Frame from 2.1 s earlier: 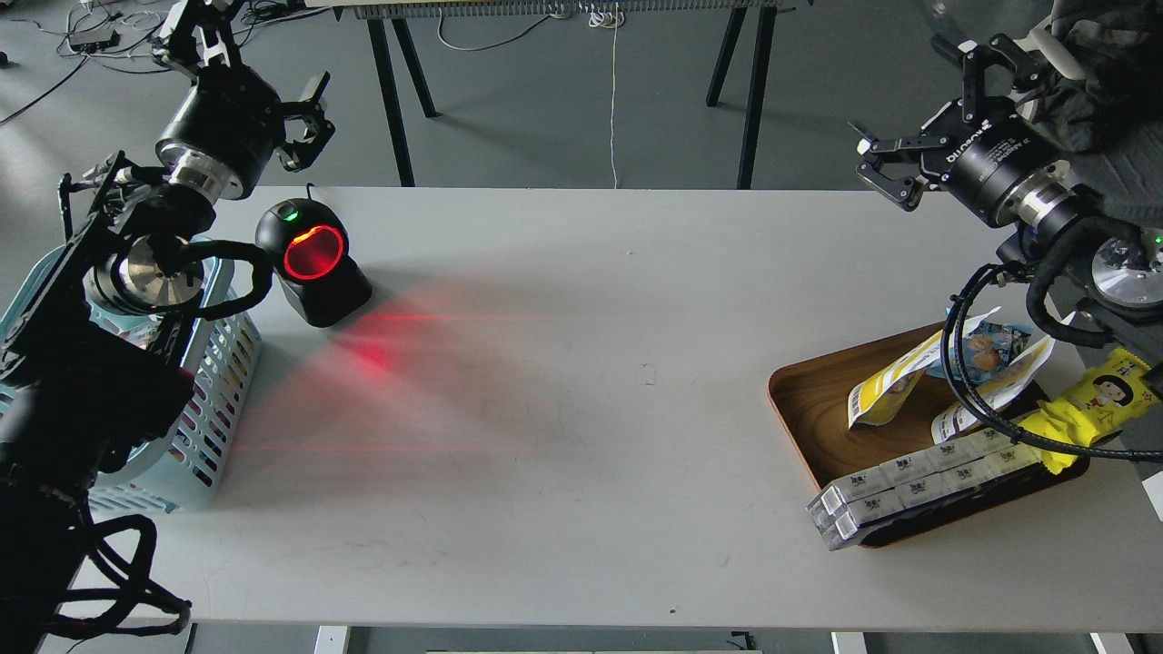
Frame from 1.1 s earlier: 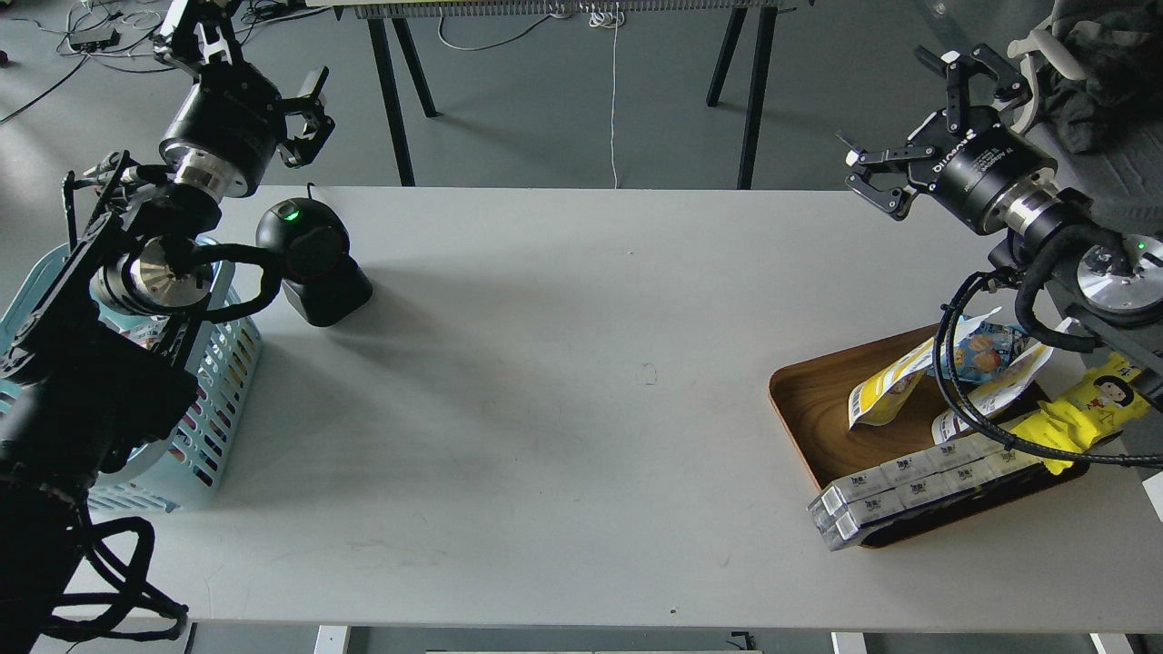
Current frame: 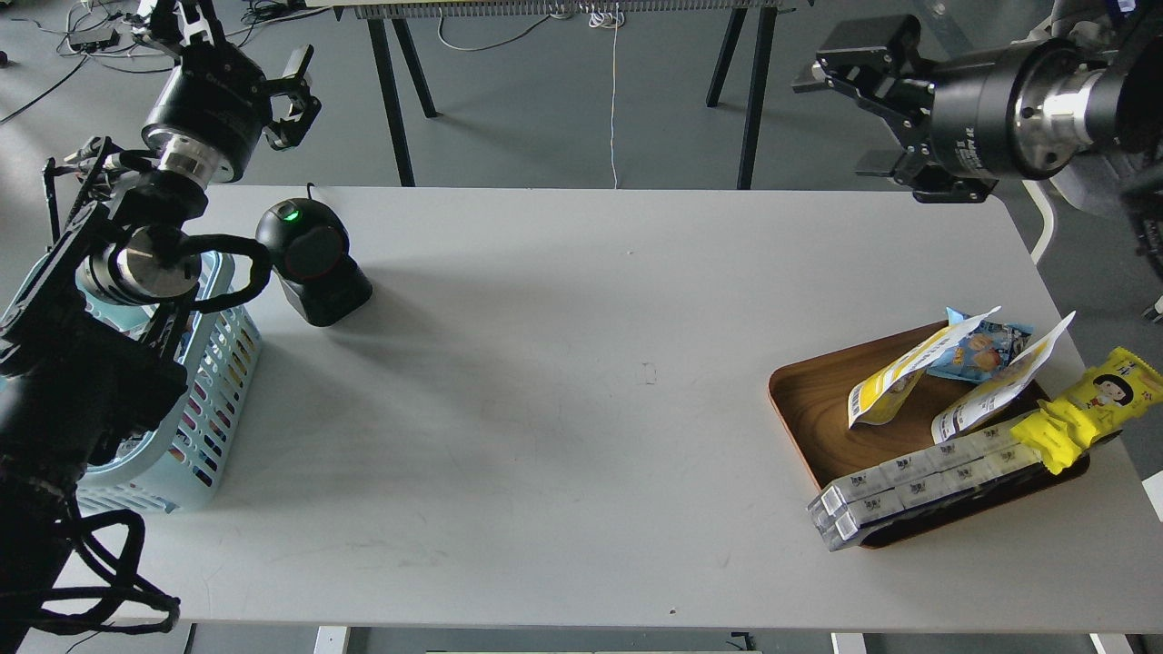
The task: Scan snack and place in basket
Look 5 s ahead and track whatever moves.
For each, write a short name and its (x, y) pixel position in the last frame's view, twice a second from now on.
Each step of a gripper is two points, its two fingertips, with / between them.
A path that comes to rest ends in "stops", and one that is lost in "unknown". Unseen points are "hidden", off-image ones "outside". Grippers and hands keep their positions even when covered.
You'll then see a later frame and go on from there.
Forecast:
yellow and white snack pouch: (907, 376) (907, 376) (907, 376) (907, 376) (904, 370) (881, 320) (859, 270) (762, 225) (619, 264) (582, 330) (583, 336)
robot's right gripper: (798, 93)/(852, 171) (930, 155)/(1008, 215) (981, 208)/(1062, 264) (941, 270)/(1010, 323) (912, 313)/(949, 345) (931, 338)/(931, 338) (915, 288)/(915, 288) (798, 154)/(798, 154) (629, 211)/(629, 211) (595, 283)/(596, 284) (582, 259)/(630, 311)

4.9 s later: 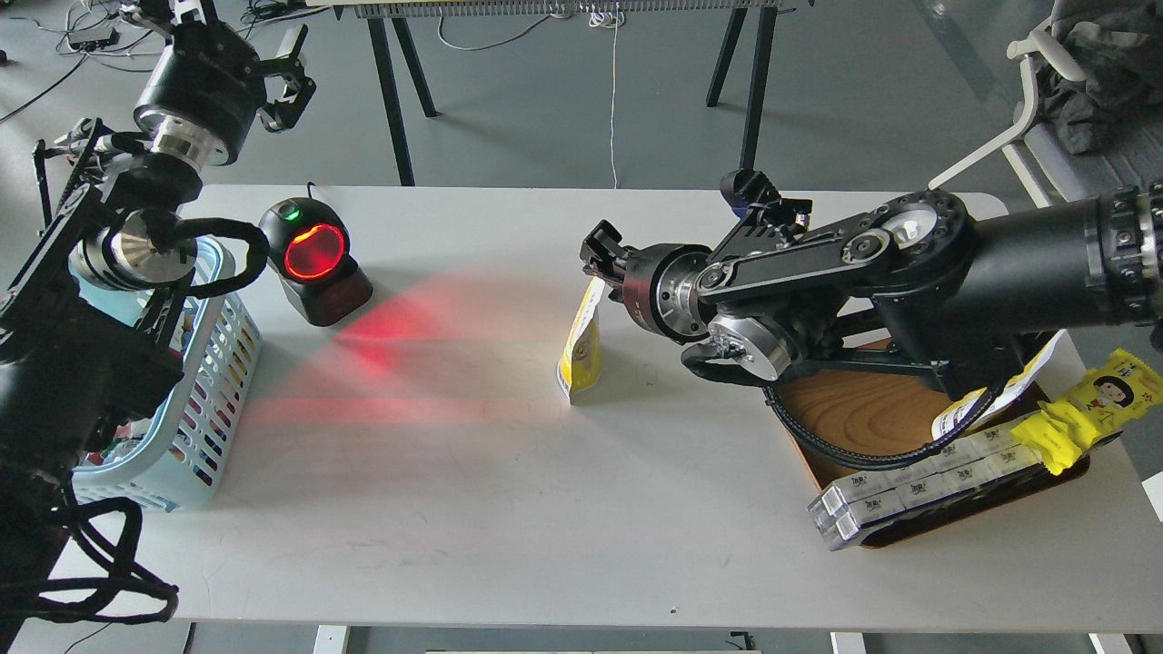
yellow and white snack pouch: (583, 336) (583, 336) (583, 336) (583, 336) (583, 336) (582, 335) (580, 334) (577, 332) (551, 316) (522, 299) (505, 293)
robot's left gripper: outside/(318, 41) outside/(283, 26) outside outside (443, 167)/(386, 172) (575, 321)/(505, 296) (599, 318)/(539, 289) (567, 304)/(566, 304) (547, 281)/(547, 281) (476, 236)/(476, 236) (477, 261)/(477, 260)
robot's right gripper: (585, 263)/(631, 313) (591, 161)/(630, 234) (749, 0)/(733, 99) outside/(852, 82) (981, 51)/(910, 122) (943, 90)/(886, 161) (921, 101)/(868, 172) (902, 105)/(850, 175) (902, 100)/(850, 170) (890, 103)/(839, 173) (887, 107)/(837, 178)

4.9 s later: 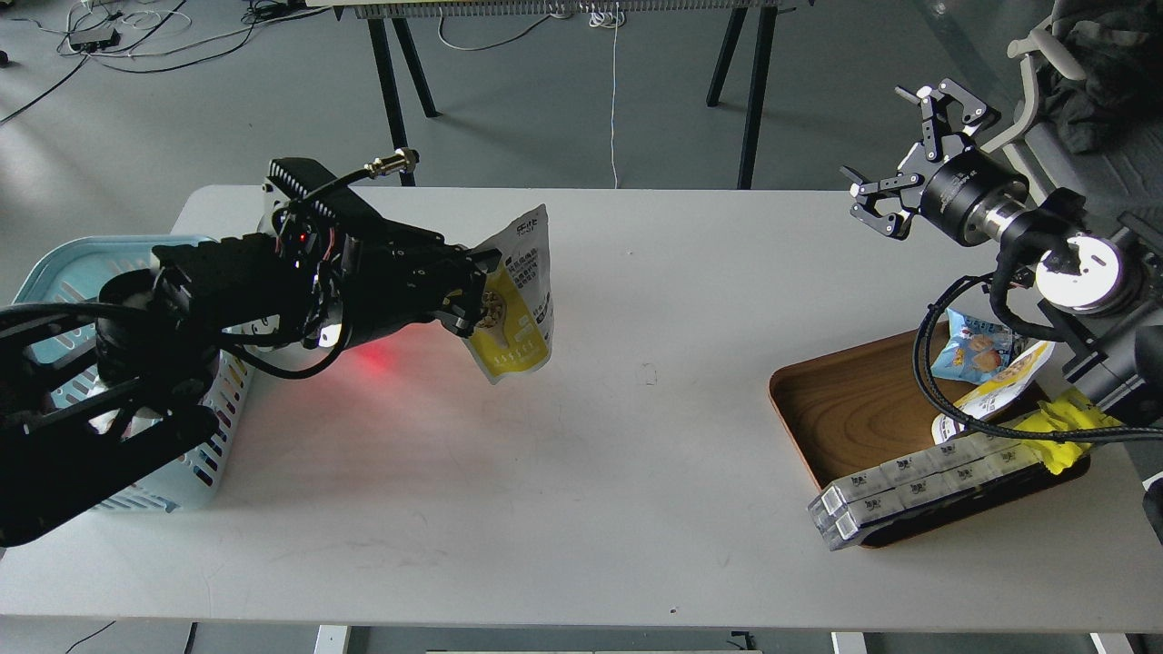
yellow and white snack pouch: (511, 298) (474, 271) (447, 259) (422, 252) (404, 273) (385, 269) (393, 281) (403, 249) (412, 235) (282, 136) (109, 146)
robot's left gripper: (484, 263)/(484, 263) (450, 235)/(450, 235) (418, 205)/(417, 205) (395, 214)/(395, 214) (388, 242)/(388, 242) (366, 241)/(366, 240) (372, 254)/(372, 253) (419, 199)/(418, 199) (390, 197)/(390, 196) (276, 92)/(275, 91) (20, 47)/(18, 46)

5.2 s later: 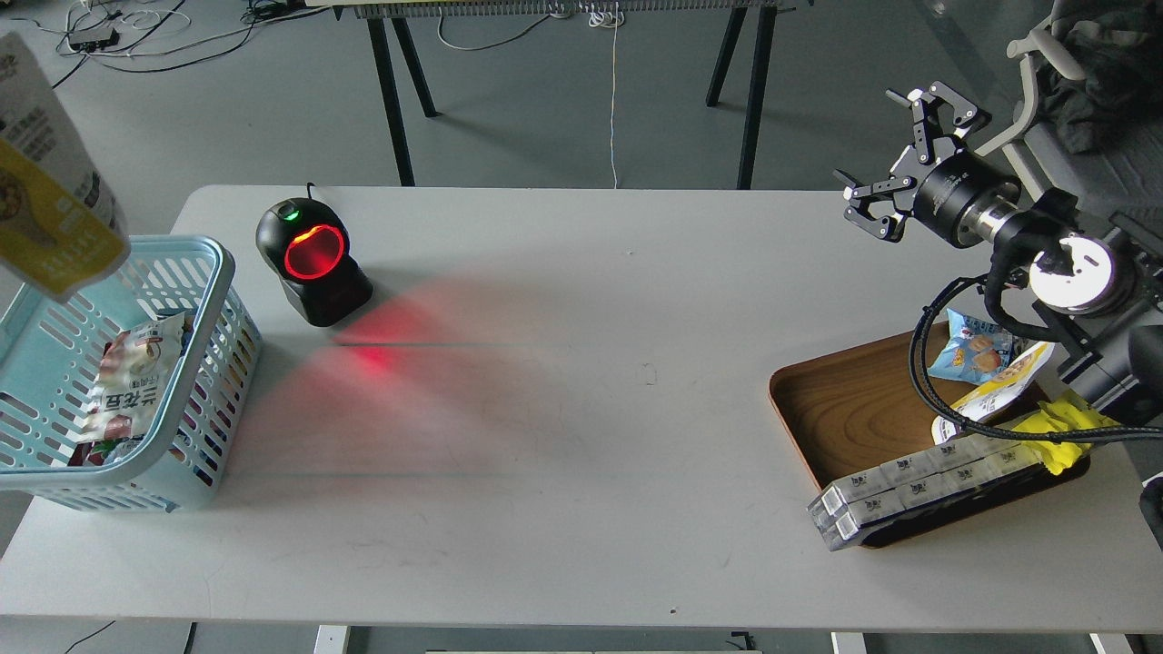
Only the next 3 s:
yellow and white snack pouch: (38, 174) (36, 307) (51, 341) (74, 375) (60, 391) stops
robot's left gripper: outside outside outside (42, 338)/(22, 337) (12, 305)/outside (25, 76)/outside outside
robot's right gripper: (880, 108)/(831, 179) (881, 97)/(832, 169) (879, 94)/(829, 166) (880, 96)/(830, 168) (880, 95)/(830, 167) (877, 77)/(825, 151) (908, 9)/(841, 92)

